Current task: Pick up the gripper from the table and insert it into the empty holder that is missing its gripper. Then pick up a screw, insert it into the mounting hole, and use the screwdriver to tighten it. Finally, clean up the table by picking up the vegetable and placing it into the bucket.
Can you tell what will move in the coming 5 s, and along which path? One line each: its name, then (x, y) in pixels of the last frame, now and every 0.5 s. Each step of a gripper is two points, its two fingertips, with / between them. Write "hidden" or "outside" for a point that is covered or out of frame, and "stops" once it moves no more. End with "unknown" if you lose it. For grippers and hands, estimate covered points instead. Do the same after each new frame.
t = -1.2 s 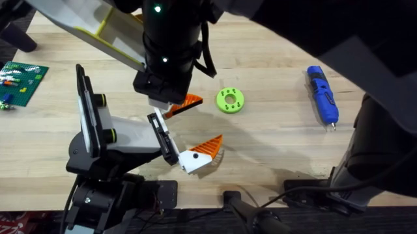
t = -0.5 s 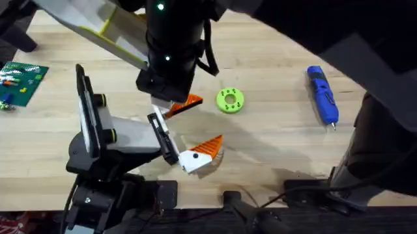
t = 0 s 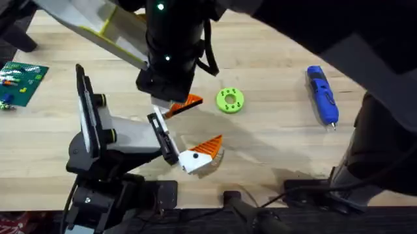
robot's right gripper: (168, 95)/(168, 95) (169, 96)/(169, 96) (168, 95)/(168, 95) (169, 96)/(169, 96) (169, 97)/(169, 97) (170, 98)/(170, 98) (170, 98)/(170, 98) (170, 100)/(170, 100) (170, 100)/(170, 100) (170, 101)/(170, 100) (168, 113)/(181, 77)

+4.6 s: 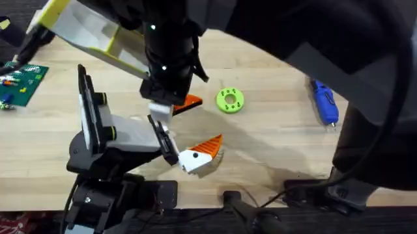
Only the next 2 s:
robot's right gripper: (167, 108)/(173, 92) (168, 113)/(181, 77) (168, 107)/(182, 70) (187, 64)/(214, 27) (235, 41)/(270, 19)

